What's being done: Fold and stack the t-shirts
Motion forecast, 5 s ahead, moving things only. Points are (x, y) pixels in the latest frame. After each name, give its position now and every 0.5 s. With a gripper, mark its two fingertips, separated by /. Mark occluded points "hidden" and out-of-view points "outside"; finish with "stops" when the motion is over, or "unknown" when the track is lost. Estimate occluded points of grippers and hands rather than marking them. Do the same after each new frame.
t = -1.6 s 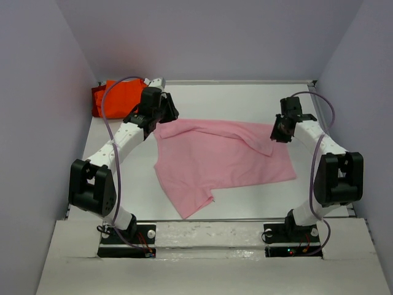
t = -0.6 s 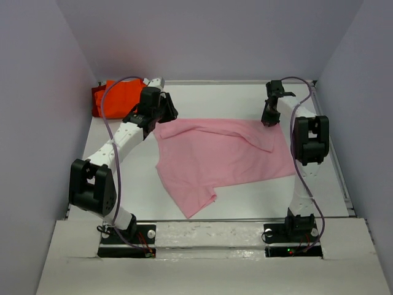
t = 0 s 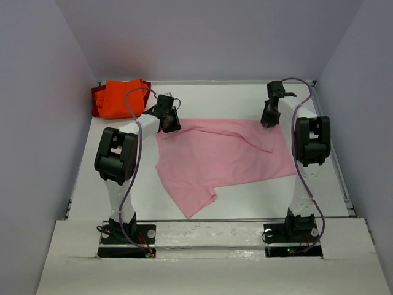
pink t-shirt: (218, 158) (218, 158) (218, 158) (220, 163) (222, 167) stops
robot's left gripper: (175, 129)/(180, 128) (180, 116)/(185, 115) (187, 125)/(191, 124) (192, 135)/(196, 135) (183, 140)/(187, 139) (173, 148)/(177, 147) (176, 148)/(176, 148) (173, 148)/(173, 148) (158, 153)/(166, 151) (162, 157)/(165, 156) (164, 154)/(165, 153)

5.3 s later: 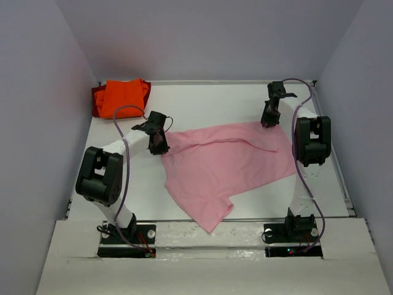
robot's left gripper: (163, 153)/(165, 152) (164, 152)/(164, 152) (166, 156)/(166, 156) (167, 162)/(167, 162) (162, 150)/(169, 148) (163, 130)/(170, 128) stops
robot's right gripper: (264, 126)/(267, 126) (264, 126)/(267, 126) (264, 126)/(267, 126) (264, 126)/(267, 126) (263, 126)/(266, 126) (261, 131)/(264, 132) (274, 140)/(277, 141) (273, 124)/(276, 125) (273, 126)/(276, 127) (269, 125)/(272, 126) (269, 125)/(269, 125)

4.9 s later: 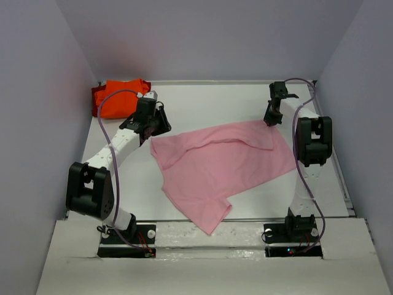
pink t-shirt: (219, 167) (218, 167) (217, 167) (217, 167) (217, 167) (225, 156) (227, 155) stops
robot's right gripper: (270, 125)/(270, 125) (268, 123)/(268, 123) (266, 122)/(266, 122) (264, 122)/(265, 123) (264, 121)/(264, 121) (267, 99)/(267, 99) (262, 107)/(265, 108) (266, 115)/(270, 116) (273, 113)/(273, 113) (269, 101)/(269, 101) (257, 101)/(262, 103)

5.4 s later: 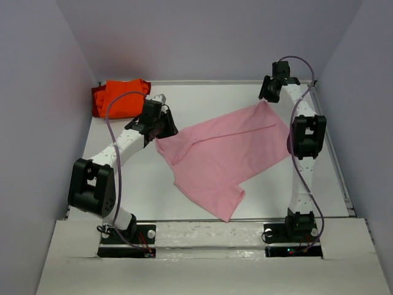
pink t-shirt: (228, 154) (228, 154) (228, 154) (228, 154) (228, 153) (228, 153) (231, 151) (232, 152) (232, 151) (236, 152) (238, 152)
robot's right gripper: (261, 98)/(268, 100) (270, 105)/(277, 107) (272, 118)/(278, 120) (274, 123)/(275, 123) (274, 122)/(274, 122) (273, 120)/(273, 120) (272, 99)/(272, 99) (265, 96)/(265, 96) (272, 115)/(272, 115) (285, 112)/(285, 112) (284, 119)/(290, 121)

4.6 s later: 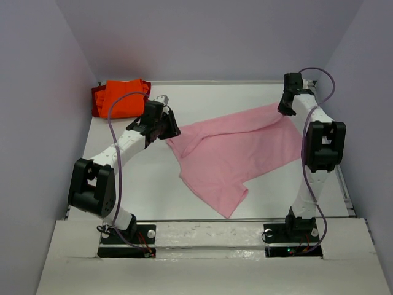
pink t-shirt: (237, 152) (238, 152) (238, 152) (237, 152) (227, 149) (208, 140) stops
robot's left gripper: (174, 133)/(180, 132) (174, 133)/(180, 132) (175, 135)/(181, 133) (180, 139)/(185, 137) (172, 131)/(178, 129) (161, 112)/(166, 111) (164, 103)/(169, 100) (159, 122)/(165, 119) (170, 166)/(177, 163) (168, 193)/(175, 189) (165, 195)/(173, 191)
robot's right gripper: (285, 113)/(286, 114) (283, 118)/(290, 121) (255, 114)/(261, 116) (256, 116)/(263, 119) (255, 118)/(261, 120) (252, 120)/(259, 123) (258, 127)/(265, 130) (272, 134)/(280, 137) (274, 139)/(282, 142) (274, 139)/(282, 142) (276, 136)/(284, 139)

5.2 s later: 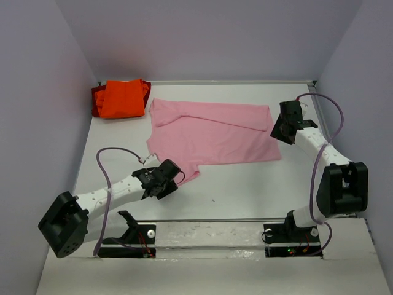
robot's left gripper: (166, 192)/(174, 188) (168, 188)/(176, 184) (172, 186)/(172, 186) (171, 181)/(171, 181) (171, 181)/(171, 181) (171, 181)/(171, 181) (171, 181)/(171, 181) (171, 180)/(171, 180) (168, 180)/(168, 180) (166, 161)/(166, 161) (156, 139)/(156, 139)
robot's right gripper: (276, 135)/(284, 139) (276, 137)/(283, 140) (277, 138)/(284, 141) (277, 150)/(285, 153) (275, 161)/(283, 164) (275, 160)/(282, 163) (276, 158)/(284, 160) (280, 157)/(280, 157) (280, 154)/(280, 154) (277, 136)/(277, 136) (272, 126)/(272, 126)

